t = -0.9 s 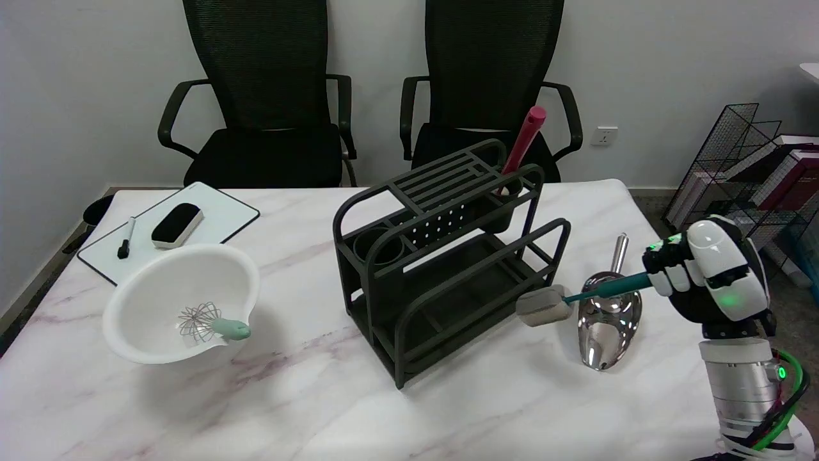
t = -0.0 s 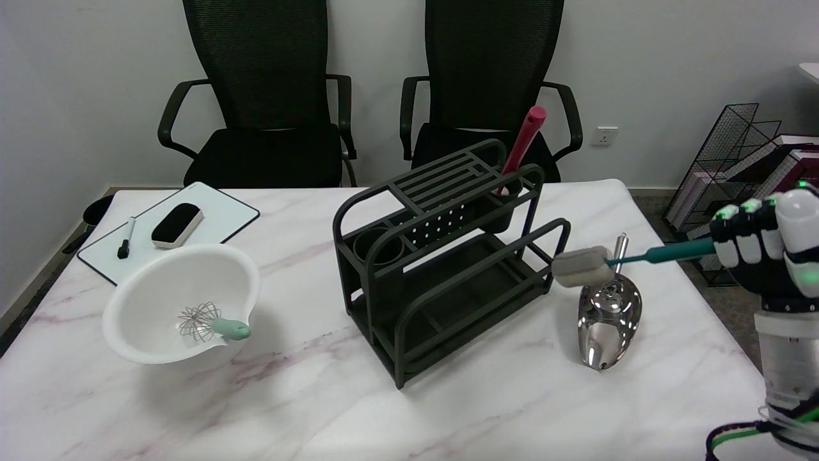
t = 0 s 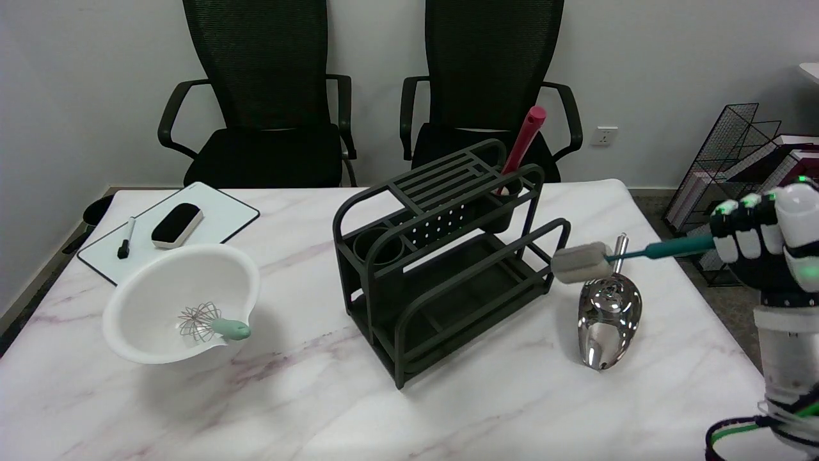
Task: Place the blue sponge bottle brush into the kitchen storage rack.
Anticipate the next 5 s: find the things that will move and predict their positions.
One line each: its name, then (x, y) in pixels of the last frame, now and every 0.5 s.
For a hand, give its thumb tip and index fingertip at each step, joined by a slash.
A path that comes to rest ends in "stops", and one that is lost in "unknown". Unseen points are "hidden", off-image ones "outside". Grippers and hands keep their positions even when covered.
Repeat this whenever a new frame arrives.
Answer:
blue sponge bottle brush: (633, 256) (594, 188) (532, 142) (456, 145) (389, 170) (364, 178) (369, 178) (376, 180) (391, 190) (400, 201) (399, 207)
five-fingered robot hand: (791, 192)/(774, 243) (730, 84)/(723, 142) (644, 5)/(648, 63) (540, 1)/(554, 44) (426, 6)/(461, 61) (369, 20)/(412, 74) (357, 34)/(402, 82) (352, 47)/(398, 91) (367, 59)/(412, 101) (377, 75)/(420, 116) (376, 89)/(418, 127)

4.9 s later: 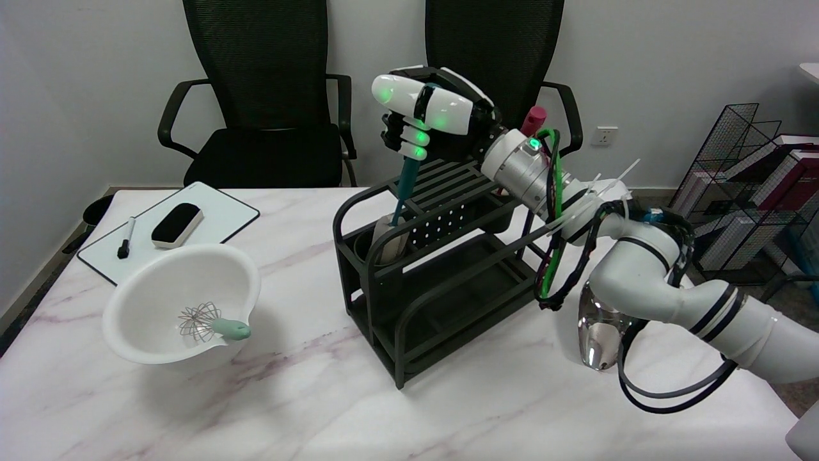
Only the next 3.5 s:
five-fingered robot hand: (377, 87)/(420, 125) (371, 94)/(413, 132) (366, 101)/(405, 138) (366, 106)/(385, 133) (371, 116)/(346, 82) (402, 94)/(382, 61) (453, 82)/(442, 58) (494, 91)/(482, 67)

